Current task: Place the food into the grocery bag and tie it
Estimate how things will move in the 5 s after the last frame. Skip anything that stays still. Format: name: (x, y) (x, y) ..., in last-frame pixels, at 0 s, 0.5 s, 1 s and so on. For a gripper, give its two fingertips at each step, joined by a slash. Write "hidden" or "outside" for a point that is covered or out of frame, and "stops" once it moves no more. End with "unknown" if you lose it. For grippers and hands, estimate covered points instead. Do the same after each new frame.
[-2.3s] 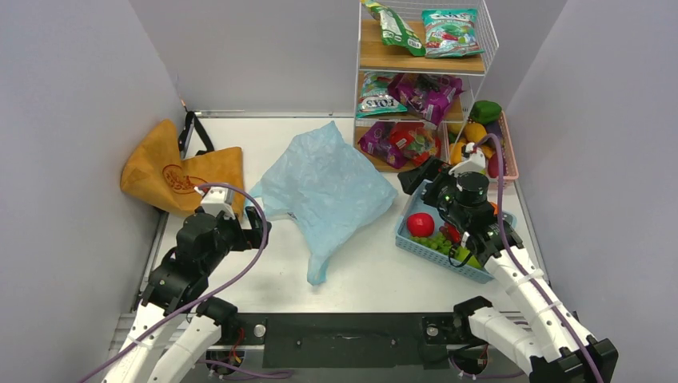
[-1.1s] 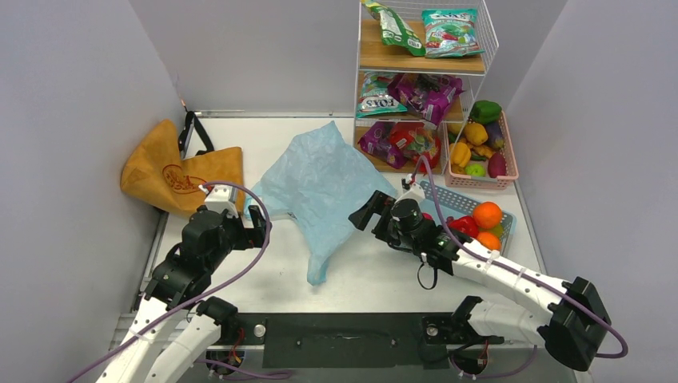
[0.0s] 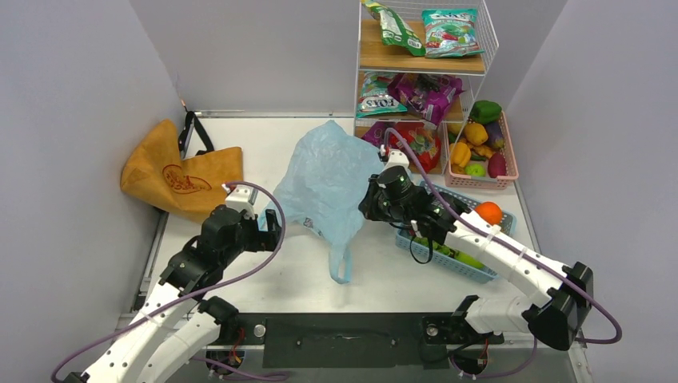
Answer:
light blue plastic grocery bag: (327, 188) (340, 188) (346, 189) (351, 190) (322, 219) (299, 240) (298, 238) (299, 237) stops
robot's left gripper: (251, 226)/(283, 230) (275, 236)/(305, 246) (284, 236)/(307, 241) (309, 233)/(310, 233) (298, 252)/(300, 252) (262, 264)/(283, 262) (270, 225)/(299, 230) (261, 189)/(296, 202) (284, 222)/(312, 244) (284, 219)/(309, 242) (284, 224)/(294, 233)
robot's right gripper: (360, 207)/(363, 207) (377, 200)/(380, 201) (384, 201)/(387, 201) (385, 198)/(387, 198) (352, 203)/(355, 203) (329, 213)/(331, 212) (326, 212)/(328, 211) (320, 201)/(322, 200) stops

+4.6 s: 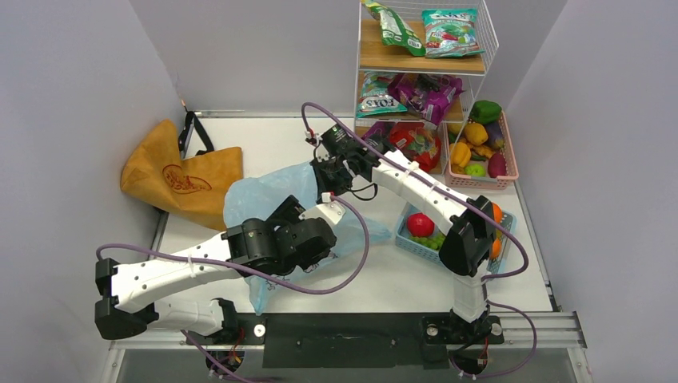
light blue plastic grocery bag: (297, 232) (297, 232) (300, 229) (305, 220) (314, 202) (320, 214) (323, 223) (324, 228) (319, 231) (315, 235) (315, 246)
robot's left gripper: (282, 220)/(306, 243) (285, 226)/(287, 228) (291, 214)/(293, 215) (290, 192)/(292, 191) (285, 174)/(286, 173) (305, 183)/(306, 182) (313, 192)/(314, 191) (316, 196)/(317, 195) (314, 203)/(315, 203) (295, 224)/(309, 217) (304, 227)/(325, 224)
robot's right gripper: (319, 202)/(321, 201) (316, 199)/(318, 199) (331, 166)/(355, 162) (384, 117)/(412, 121) (371, 159)/(396, 156) (377, 179)/(397, 176) (363, 194)/(382, 189) (340, 206)/(358, 201) (350, 204)/(352, 203) (344, 192)/(347, 191) (337, 196)/(340, 195)

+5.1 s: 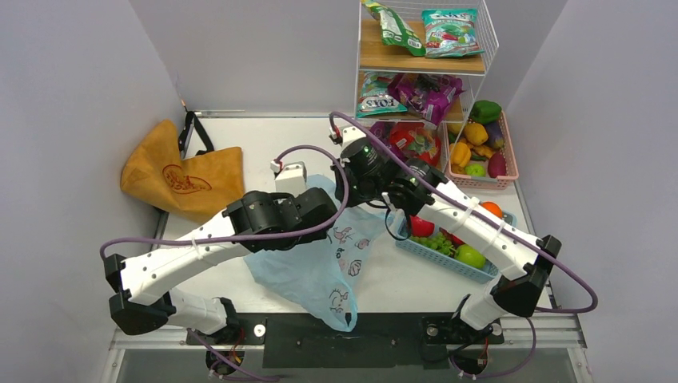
light blue plastic grocery bag: (316, 250) (316, 253) (312, 255) (310, 243) (311, 231) stops
robot's left gripper: (296, 230)/(318, 227) (303, 228)/(325, 224) (283, 234)/(304, 231) (277, 236)/(279, 236) (283, 235)/(285, 235) (294, 239)/(296, 239) (289, 231)/(291, 231) (285, 228)/(287, 228) (283, 232)/(284, 232) (288, 234)/(290, 234) (292, 233)/(294, 232)
robot's right gripper: (336, 196)/(339, 195) (334, 193)/(337, 192) (333, 197)/(336, 196) (325, 191)/(328, 190) (317, 172)/(322, 169) (362, 178)/(392, 168) (417, 193)/(451, 196) (420, 229)/(449, 236) (421, 241)/(441, 246) (426, 243)/(442, 247) (432, 244)/(435, 244)

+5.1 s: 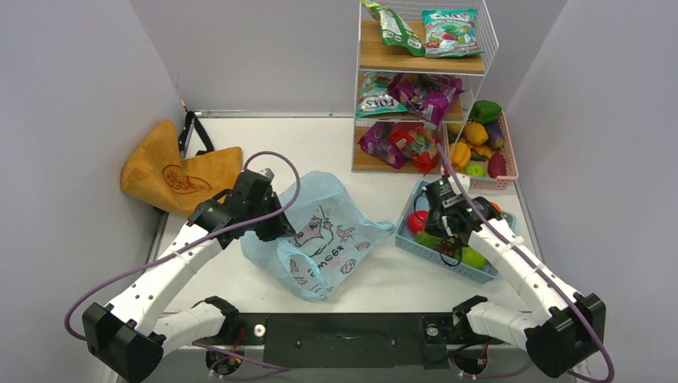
light blue plastic grocery bag: (314, 235) (321, 228) (328, 221) (335, 210) (342, 197) (343, 195) (342, 203) (341, 211) stops
bunch of green grapes: (432, 239) (435, 210) (437, 181) (415, 168) (389, 159) (359, 166) (360, 188) (361, 211) (360, 213) stops
robot's left gripper: (293, 233)/(295, 232) (298, 225)/(300, 224) (306, 218)/(307, 217) (311, 210)/(312, 208) (316, 198)/(317, 196) (316, 200)/(317, 199) (316, 202)/(317, 200) (314, 201)/(315, 200) (299, 200)/(300, 198) (306, 201)/(307, 200) (323, 214)/(325, 213)
robot's right gripper: (433, 230)/(436, 231) (441, 192)/(444, 193) (444, 173)/(447, 174) (422, 166)/(425, 166) (394, 155)/(396, 154) (361, 159)/(364, 159) (344, 164)/(373, 159) (343, 167)/(375, 160) (393, 176)/(430, 173) (427, 203)/(465, 210) (452, 214)/(488, 229)

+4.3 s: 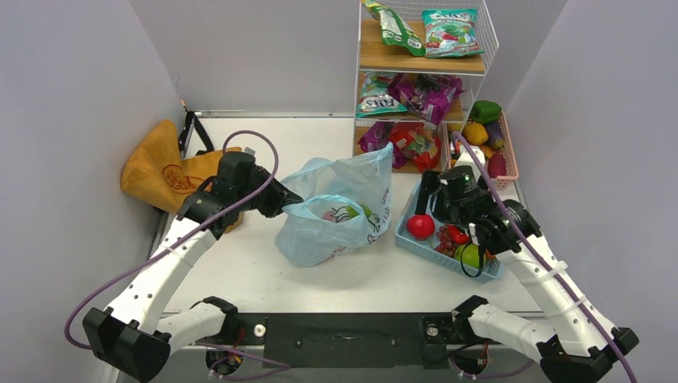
light blue plastic grocery bag: (336, 207) (340, 209) (344, 211) stops
orange: hidden hidden hidden (486, 216) (486, 216) (481, 212) (466, 188) (445, 166) (404, 176) (376, 185) (369, 197)
robot's left gripper: (300, 200)/(301, 199) (322, 213)/(323, 212) (325, 215)/(326, 214) stops
robot's right gripper: (421, 201)/(459, 204) (447, 212)/(484, 225) (463, 210)/(497, 230) (479, 201)/(507, 226) (481, 204)/(506, 229) (476, 209)/(490, 225) (452, 184)/(469, 199) (443, 153)/(461, 164) (400, 166)/(417, 166) (366, 189)/(384, 186) (363, 190)/(382, 187)

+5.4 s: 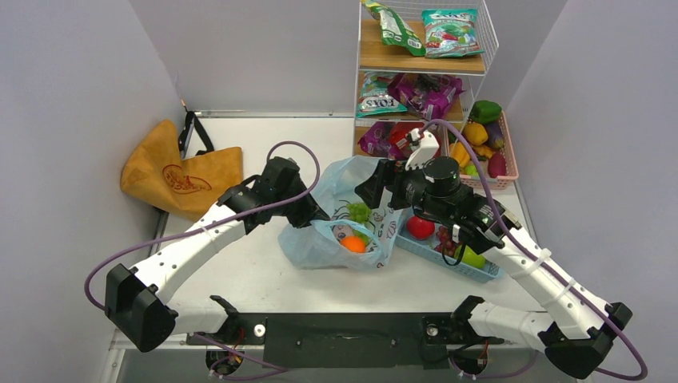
orange: (353, 245) hidden hidden hidden hidden (323, 252) (321, 252) hidden hidden hidden hidden
robot's left gripper: (327, 218)/(328, 217) (327, 219)/(328, 218) (325, 219)/(327, 218) (321, 220)/(323, 219) (318, 224)/(320, 223) (317, 229)/(319, 228) (318, 229)/(320, 228) stops
robot's right gripper: (356, 189)/(386, 185) (361, 164)/(394, 159) (413, 133)/(458, 135) (492, 114)/(534, 137) (520, 113)/(547, 143) (484, 143)/(505, 167) (467, 141)/(491, 162) (458, 148)/(482, 166) (452, 147)/(475, 164) (449, 151)/(464, 162) (450, 150)/(465, 162)

